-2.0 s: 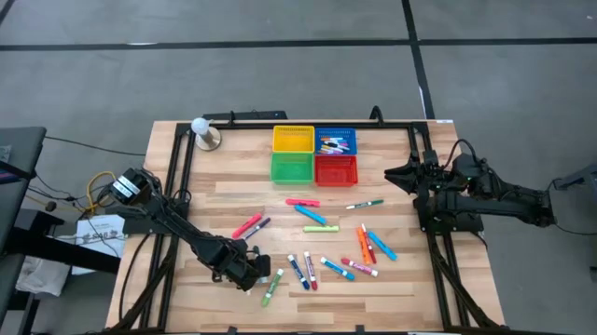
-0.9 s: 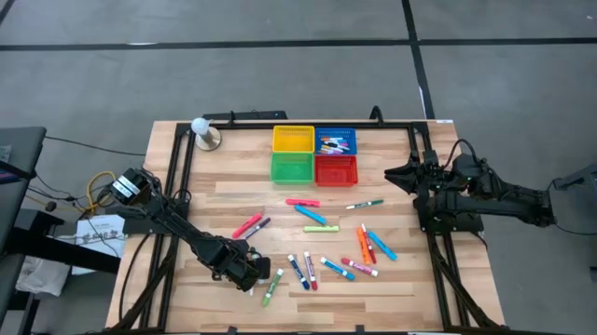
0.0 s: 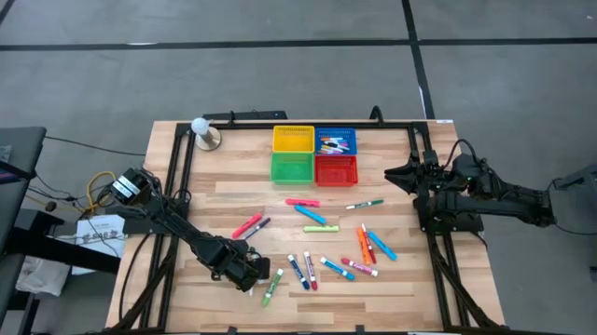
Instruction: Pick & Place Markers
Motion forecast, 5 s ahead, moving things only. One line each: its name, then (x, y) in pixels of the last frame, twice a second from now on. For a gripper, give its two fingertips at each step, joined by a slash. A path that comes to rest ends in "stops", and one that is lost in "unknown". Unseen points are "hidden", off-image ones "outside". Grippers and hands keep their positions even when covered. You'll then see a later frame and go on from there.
white marker with yellow cap: (252, 279) (251, 277) (255, 274) (272, 235) (290, 206) (297, 190) (297, 189) (297, 187) (297, 186) stops
robot's left gripper: (250, 276)/(253, 276) (249, 276)/(252, 276) (254, 270)/(257, 270) (272, 230)/(274, 230) (294, 196)/(295, 196) (297, 184)/(298, 184) stops
robot's right gripper: (384, 176)/(383, 173) (384, 176)/(383, 173) (384, 176)/(383, 173) (382, 177)/(382, 174) (363, 189)/(361, 185) (333, 193)/(330, 188) (307, 195)/(304, 190) (294, 196)/(293, 191) (294, 194)/(293, 192) (294, 192)/(293, 191) (294, 188)/(294, 187)

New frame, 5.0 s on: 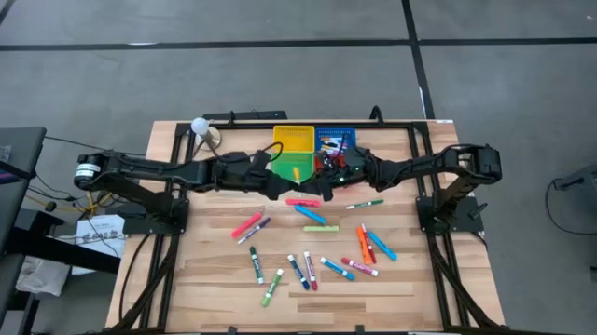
white marker with yellow cap: (298, 181) (304, 168) (314, 152) (328, 135) (333, 131) (332, 137) (333, 144) stops
robot's left gripper: (294, 182)/(298, 185) (264, 174)/(267, 177) (247, 188)/(251, 189) (246, 186)/(250, 189) (248, 179)/(251, 184) stops
robot's right gripper: (294, 188)/(294, 187) (299, 178)/(300, 177) (309, 157)/(310, 156) (325, 136)/(326, 134) (338, 135)/(339, 133) (332, 142)/(333, 140) (334, 148)/(335, 146) (337, 148)/(338, 146) (337, 148)/(337, 146) (337, 148)/(339, 142) (340, 136)/(342, 129)

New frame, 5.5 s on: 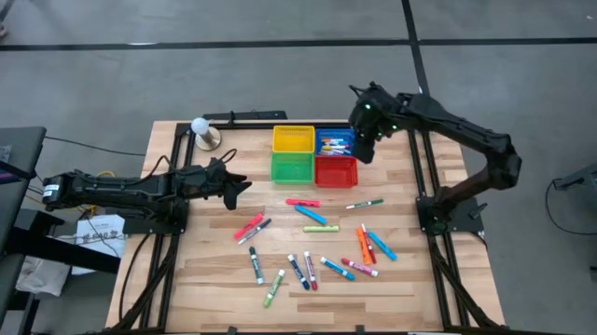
robot's right gripper: (351, 142)/(354, 135) (350, 166)/(351, 158) (362, 192)/(364, 185) (368, 200)/(370, 193) (368, 203)/(369, 197) (368, 208)/(368, 201) (368, 207)/(368, 200) (365, 207)/(364, 200) stops

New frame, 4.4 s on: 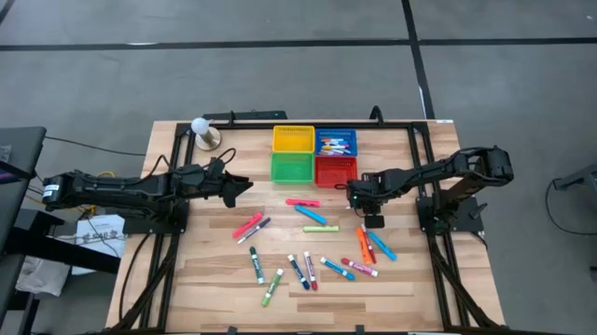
gray marker with green cap: (365, 204) (364, 204) (363, 202) (360, 203) (356, 204) (353, 200) (344, 177) (340, 154) hidden hidden hidden
robot's right gripper: (365, 208)/(364, 203) (365, 207)/(364, 205) (364, 205)/(364, 203) (363, 207)/(362, 204) (359, 209)/(358, 207) (357, 207)/(356, 204) (346, 182)/(346, 179) (342, 160)/(342, 157) (340, 160)/(340, 157) (339, 170)/(338, 168) (336, 170)/(336, 168)

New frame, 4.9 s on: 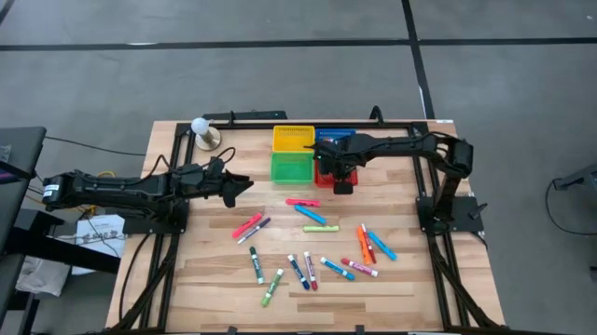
robot's right gripper: (337, 172)/(337, 170) (333, 174)/(333, 171) (334, 174)/(334, 172) (336, 173)/(336, 170) (336, 173)/(336, 171) (336, 174)/(336, 168) (341, 173)/(341, 166) (349, 193)/(349, 185) (366, 221)/(369, 214) (375, 245)/(380, 240) (372, 255)/(378, 251)

